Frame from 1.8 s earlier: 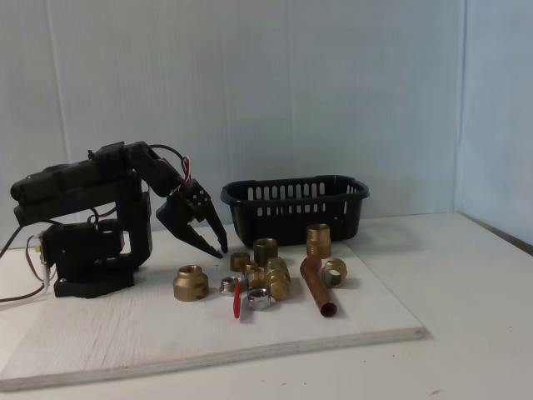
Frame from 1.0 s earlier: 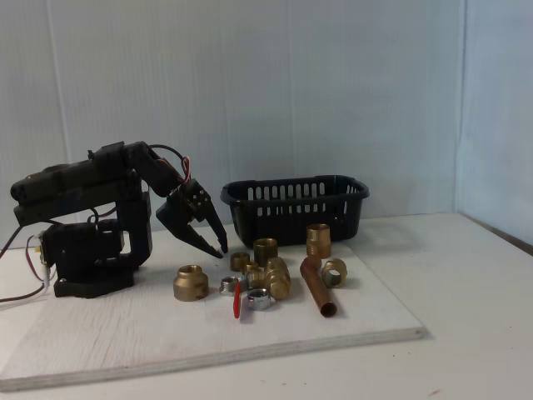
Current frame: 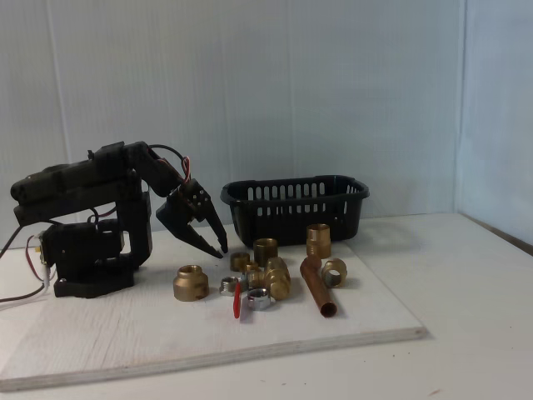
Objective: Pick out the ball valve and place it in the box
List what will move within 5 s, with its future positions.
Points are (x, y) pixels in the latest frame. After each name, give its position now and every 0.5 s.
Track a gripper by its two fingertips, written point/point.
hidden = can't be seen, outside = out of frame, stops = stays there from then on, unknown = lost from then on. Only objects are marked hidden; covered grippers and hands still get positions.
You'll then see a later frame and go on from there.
gripper: (224, 256)/(224, 256) (224, 256)/(224, 256) (229, 239)/(229, 239) (239, 179)/(239, 179) (245, 191)/(245, 191) (261, 228)/(261, 228) (247, 243)/(281, 244) (241, 260)/(278, 261) (238, 273)/(275, 274) (251, 276)/(289, 275) (257, 278)/(295, 275)

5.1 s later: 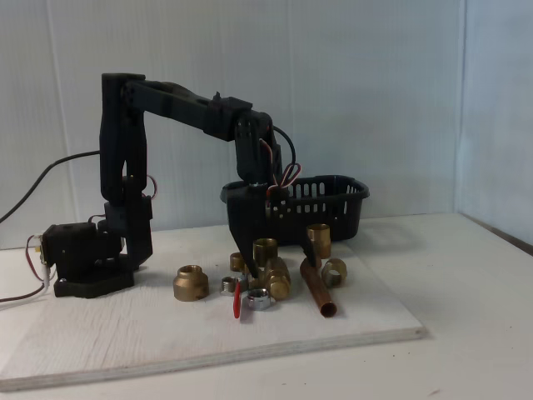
brass ball valve with red handle: (268, 282) (268, 282) (268, 282) (268, 282) (268, 282) (268, 282) (267, 282) (263, 277) (257, 269) (252, 262) (267, 222)
small silver threaded bushing: (229, 286) (229, 286) (229, 286) (229, 286) (229, 286) (229, 286) (227, 286) (225, 287) (221, 288) stops
gripper: (257, 278)/(294, 276) (255, 280)/(282, 278) (259, 280)/(274, 278) (256, 282)/(277, 280) (256, 285)/(284, 283) (258, 300)/(285, 298) (257, 300)/(283, 298) (260, 300)/(272, 299) (254, 290)/(265, 290) (249, 274)/(260, 274) (265, 231)/(277, 231)

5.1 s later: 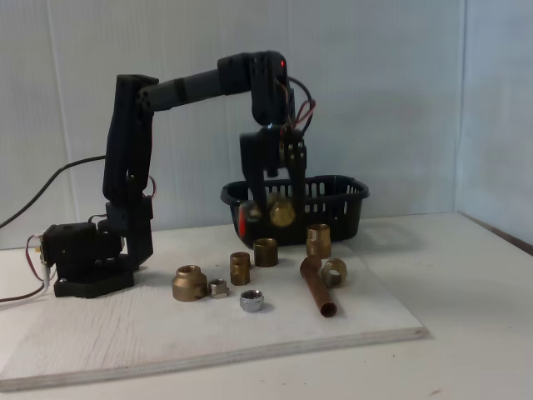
brass ball valve with red handle: (271, 212) (280, 198) (289, 175) (298, 151) (306, 131) (307, 139) (299, 151) (299, 160) (298, 185) stops
gripper: (271, 223)/(283, 222) (282, 210)/(293, 209) (291, 190)/(301, 189) (296, 170)/(304, 169) (308, 143)/(313, 143) (311, 148)/(314, 149) (301, 164)/(303, 165) (296, 174)/(299, 176) (298, 195)/(300, 197) stops

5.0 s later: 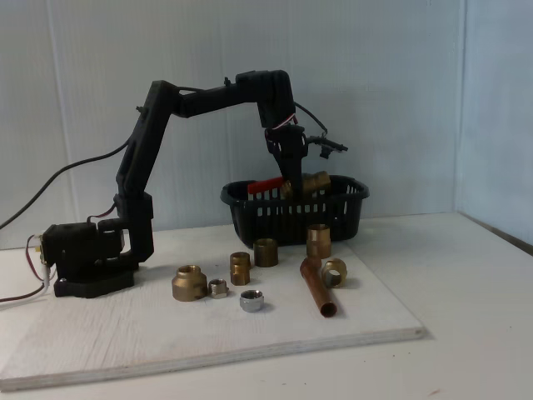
brass ball valve with red handle: (296, 186) (295, 198) (294, 207) (295, 223) (296, 227) stops
gripper: (294, 194)/(296, 197) (292, 209)/(294, 211) (291, 220)/(293, 223) (292, 220)/(296, 224) (293, 219)/(298, 225) (297, 176)/(304, 179) (308, 134)/(308, 134) (264, 146)/(264, 146) (254, 164)/(254, 164) (242, 179)/(242, 179) (241, 206)/(241, 206)

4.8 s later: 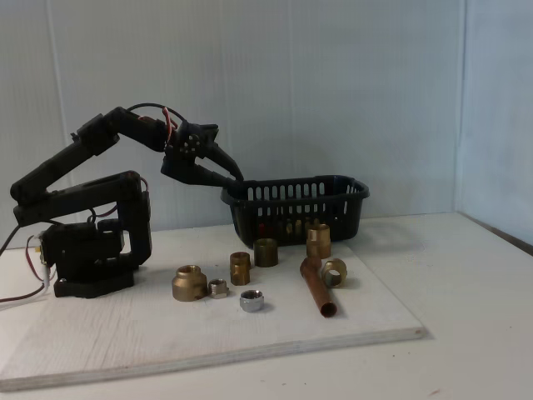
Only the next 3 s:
gripper: (242, 186)/(242, 186) (238, 226)/(238, 226) (231, 248)/(231, 248) (224, 254)/(224, 254) stops

